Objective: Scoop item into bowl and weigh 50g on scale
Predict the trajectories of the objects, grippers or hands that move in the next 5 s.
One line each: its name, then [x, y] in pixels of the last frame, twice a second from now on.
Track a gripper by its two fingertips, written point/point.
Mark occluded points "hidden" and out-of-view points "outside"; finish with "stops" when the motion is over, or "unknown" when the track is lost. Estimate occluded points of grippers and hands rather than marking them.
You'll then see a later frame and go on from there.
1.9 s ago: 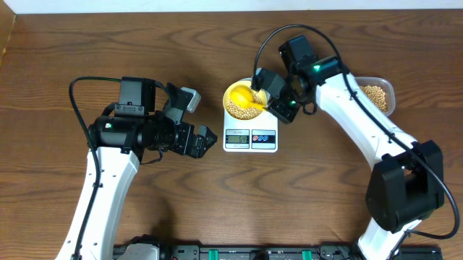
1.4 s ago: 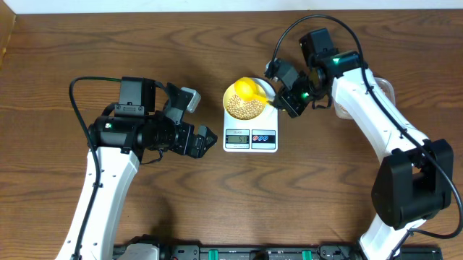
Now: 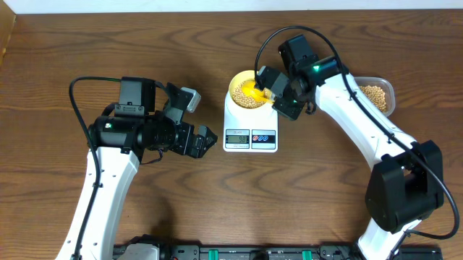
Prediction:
yellow measuring scoop: [257, 92] [250, 92] [255, 88] [255, 87] [270, 71] [314, 65] [372, 81] [384, 92] [379, 104] [374, 109] [375, 109]
robot's right gripper: [279, 104]/[279, 104] [273, 104]/[273, 104] [277, 101]/[277, 101] [277, 100]/[277, 100] [289, 86]/[289, 86] [335, 87]/[335, 87] [386, 104]/[386, 104] [397, 109]/[397, 109] [371, 114]/[403, 116] [371, 107]/[408, 110] [385, 135]/[431, 131]

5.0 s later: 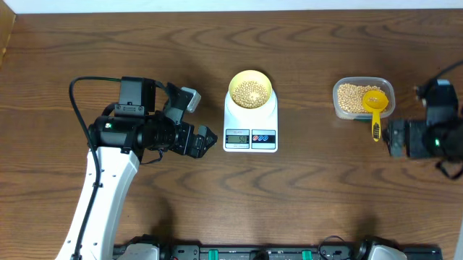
robot's right gripper: [385, 135]/[431, 131] [389, 141]/[439, 137] [389, 141]/[439, 137] [385, 143]/[440, 133] [365, 141]/[415, 130] [354, 143]/[400, 133] [344, 148]/[388, 137] [339, 149]/[381, 138] stops

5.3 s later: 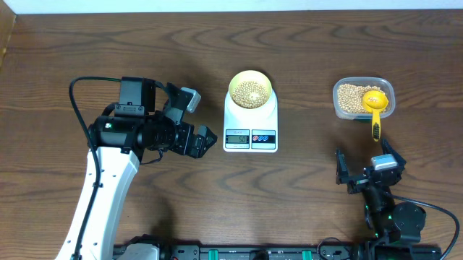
robot's left gripper: [187, 126]/[215, 139] [187, 126]/[215, 139] [187, 126]/[215, 139] [187, 126]/[215, 139] [187, 126]/[215, 139] [187, 126]/[215, 139] [187, 126]/[215, 139] [187, 126]/[215, 139] [186, 120]/[215, 133] [149, 101]/[188, 115] [116, 102]/[158, 107]

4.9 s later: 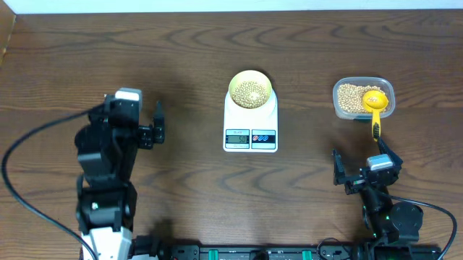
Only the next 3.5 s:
robot's left gripper: [116, 98]/[158, 104] [118, 119]/[161, 122] [116, 131]/[160, 132] [118, 137]/[160, 137] [124, 149]/[160, 143] stops

